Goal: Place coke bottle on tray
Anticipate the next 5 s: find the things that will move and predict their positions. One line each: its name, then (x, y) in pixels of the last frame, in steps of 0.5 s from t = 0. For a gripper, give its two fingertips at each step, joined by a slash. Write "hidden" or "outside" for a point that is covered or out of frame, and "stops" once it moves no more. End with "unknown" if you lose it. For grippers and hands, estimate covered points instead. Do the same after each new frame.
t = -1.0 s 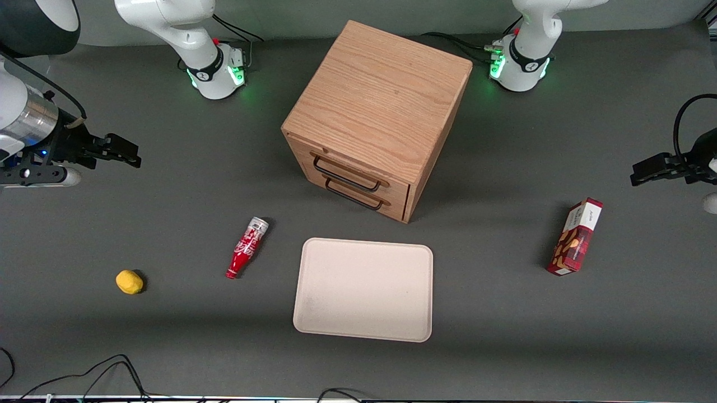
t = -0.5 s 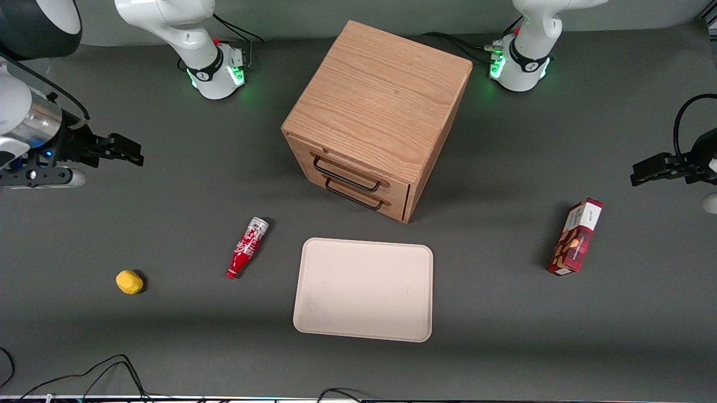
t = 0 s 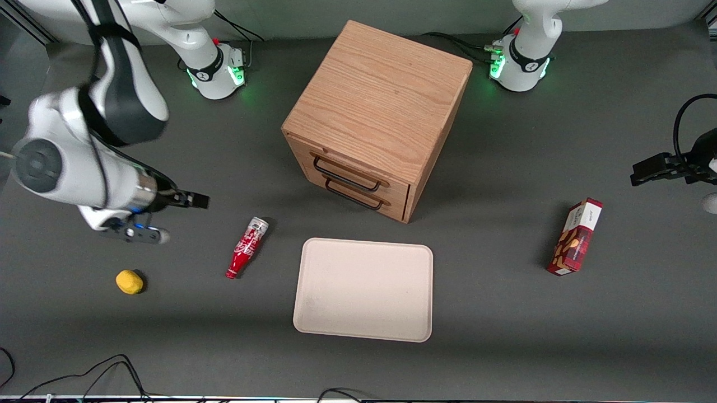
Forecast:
red coke bottle: (248, 246) (248, 246) (248, 246) (248, 246) (247, 246) (239, 242) (204, 224) (136, 183) (153, 206) (238, 260) (299, 284)
gripper: (170, 200)/(206, 204) (221, 229)/(248, 241) (231, 234)/(257, 247) (236, 237)/(261, 251) (239, 239)/(259, 250) (241, 242)/(255, 250) (203, 224)/(220, 232) (128, 176)/(151, 181) (136, 196)/(160, 199) (239, 262)/(260, 261) (290, 280)/(308, 280)

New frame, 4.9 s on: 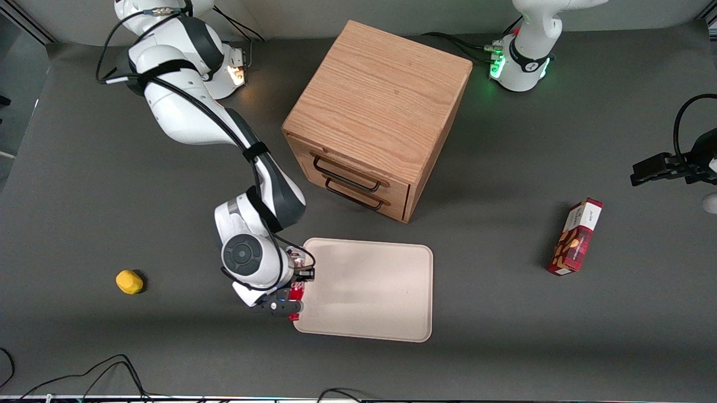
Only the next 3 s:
gripper: (287, 278)/(305, 278) (302, 281)/(319, 282) (298, 284)/(323, 284) (294, 284)/(324, 285) (262, 274)/(295, 277) (190, 215)/(229, 215) (111, 161)/(153, 158)

